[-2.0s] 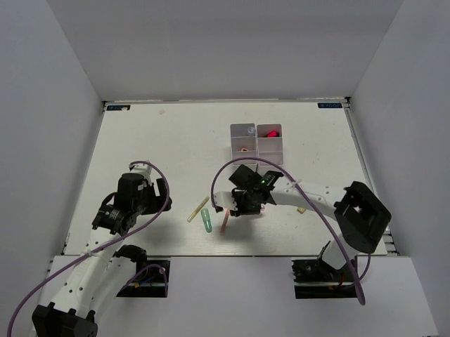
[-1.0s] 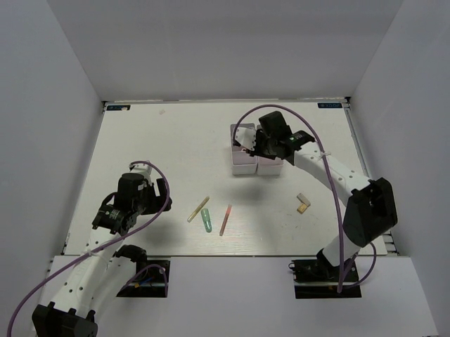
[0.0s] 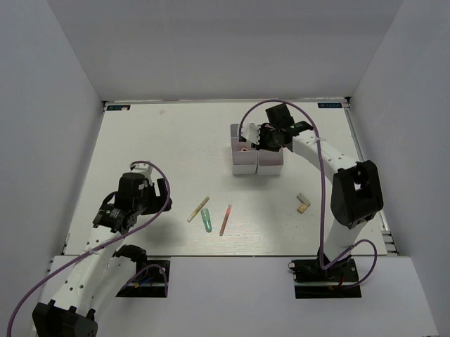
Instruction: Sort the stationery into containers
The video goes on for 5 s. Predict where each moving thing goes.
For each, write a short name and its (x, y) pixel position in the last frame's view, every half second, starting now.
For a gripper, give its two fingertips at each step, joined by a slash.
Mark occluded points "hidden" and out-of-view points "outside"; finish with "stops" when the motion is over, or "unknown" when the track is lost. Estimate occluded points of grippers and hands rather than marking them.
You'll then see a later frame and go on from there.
yellow highlighter: (198, 209) (198, 209) (198, 209) (198, 209) (198, 209) (198, 209) (198, 209) (197, 209) (182, 194) (168, 170) (164, 157)
robot's left gripper: (150, 203)/(170, 201) (150, 203)/(170, 201) (159, 202)/(162, 202) (148, 205)/(162, 202) (129, 202)/(143, 197) (128, 202)/(143, 197) (128, 202)/(143, 197) (128, 202)/(143, 197) (128, 202)/(143, 197) (128, 202)/(143, 197) (142, 189)/(154, 184)
robot's right gripper: (266, 146)/(266, 141) (267, 147)/(268, 137) (239, 171)/(243, 157) (212, 221)/(223, 204) (203, 209)/(212, 201) (205, 216)/(213, 210) (203, 226)/(212, 220) (202, 226)/(211, 221) (205, 220)/(209, 218) (206, 217)/(209, 215) (217, 216)/(220, 213)

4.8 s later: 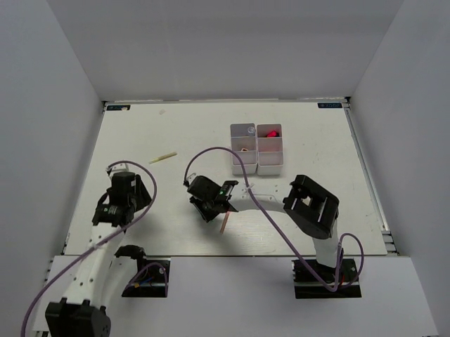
yellow highlighter: (163, 157) (165, 156) (166, 155) (168, 153) stops
orange highlighter: (226, 220) (238, 223) (249, 225) (261, 227) (273, 229) (270, 228) (263, 227) (255, 225) (246, 223) (235, 221) (224, 220)
robot's left gripper: (132, 203)/(147, 197) (155, 145)/(158, 144) (156, 115)/(167, 107) (154, 128)/(163, 121) (160, 163)/(170, 157) (163, 141)/(171, 136) (165, 152)/(171, 150) (161, 158)/(170, 155) stops
robot's right gripper: (206, 217)/(209, 214) (225, 194)/(228, 190) (253, 161)/(256, 158) (261, 163)/(265, 160) (266, 174)/(270, 171) (264, 172)/(268, 169) (269, 162)/(271, 158) (273, 142)/(274, 137) (272, 144)/(272, 140) (272, 145)/(272, 140) (272, 149)/(273, 137)

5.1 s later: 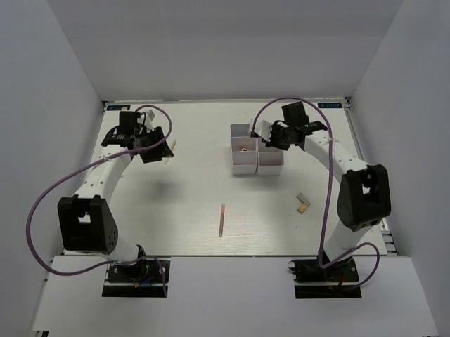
yellow highlighter: (170, 152) (170, 152) (170, 152) (171, 151) (171, 150) (166, 165) (150, 208) (143, 219) (142, 227) (146, 221) (184, 174)
orange highlighter: (221, 220) (211, 219) (200, 219) (188, 219) (176, 221) (163, 222) (152, 224) (144, 225) (145, 222) (165, 214) (180, 208)
robot's left gripper: (163, 158)/(173, 155) (168, 151)/(180, 150) (171, 147)/(182, 147) (167, 149)/(174, 150) (170, 156)/(172, 156) (168, 145)/(169, 145) (147, 207)/(149, 207) (133, 227)/(134, 227) (139, 227)/(140, 226) (142, 214)/(144, 214) (183, 168)/(185, 168)
robot's right gripper: (272, 142)/(272, 142) (268, 158)/(268, 158) (270, 178)/(270, 178) (271, 177)/(271, 177) (273, 176)/(273, 176) (268, 188)/(270, 184) (268, 188)/(270, 183) (269, 188)/(272, 183) (270, 189)/(272, 183) (270, 189)/(272, 183) (274, 182)/(274, 182)

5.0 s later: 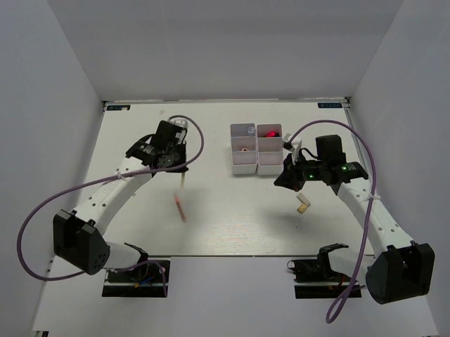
yellow highlighter: (183, 175) (234, 140) (246, 127) (251, 138) (250, 148) (248, 160) stops
orange highlighter: (180, 208) (190, 204) (198, 201) (196, 201) (195, 202) (197, 201) (198, 201) (198, 201) (198, 201) (199, 200) (220, 188)
robot's left gripper: (184, 168)/(185, 168) (235, 142)/(236, 142) (248, 127)/(249, 128) (251, 141)/(252, 141) (251, 149)/(251, 149) (245, 148)/(252, 154) (216, 156)/(232, 158) (186, 198)/(201, 194) (187, 198)/(198, 194) (194, 195)/(196, 194) (210, 194)/(212, 194)
robot's right gripper: (274, 182)/(274, 182) (278, 181)/(278, 181) (279, 180)/(279, 180) (281, 180)/(281, 180) (284, 178)/(284, 178) (284, 178)/(285, 177) (286, 178)/(286, 178) (285, 178)/(291, 174) (288, 176)/(295, 173) (292, 175)/(298, 172) (293, 174)/(299, 171)

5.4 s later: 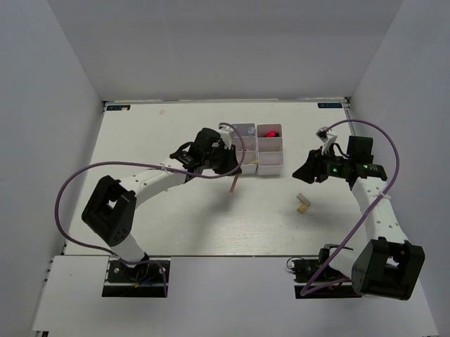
orange highlighter: (236, 180) (244, 160) (246, 154) (248, 159) stops
grey-white eraser: (304, 199) (304, 199) (304, 199) (304, 199) (304, 199) (304, 199) (301, 201) (298, 196) (286, 179) (268, 156) hidden
robot's left gripper: (239, 170)/(241, 171) (254, 143)/(255, 144) (252, 140)/(253, 142) (251, 144)/(251, 144) (205, 163)/(223, 169) (170, 198)/(188, 201) (169, 200)/(187, 204) stops
robot's right gripper: (293, 174)/(299, 171) (290, 177)/(296, 172) (292, 179)/(292, 179) (299, 180)/(299, 180) (306, 195)/(313, 189) (299, 197)/(306, 191) (293, 202)/(300, 197) (299, 198)/(299, 198) (279, 165)/(280, 163) (269, 157)/(269, 155) (269, 162)/(269, 149)

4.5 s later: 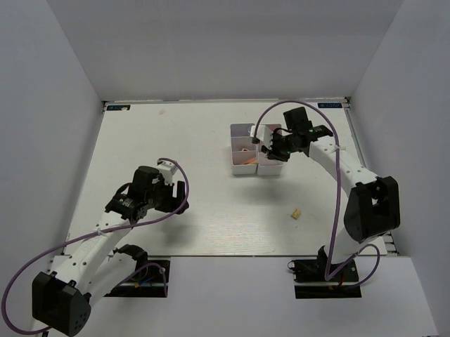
tan eraser: (296, 214) (296, 214) (296, 214) hidden hidden (296, 214) (296, 216) (286, 191) (272, 149) hidden (271, 162)
robot's right gripper: (269, 157)/(269, 155) (269, 162)/(269, 149) (271, 157)/(274, 153) (292, 218)/(300, 200) (294, 228)/(287, 214) (297, 218)/(290, 205) (300, 219)/(295, 210) (290, 199)/(290, 197) (274, 152)/(275, 150) (273, 156)/(273, 154) (272, 159)/(273, 152)

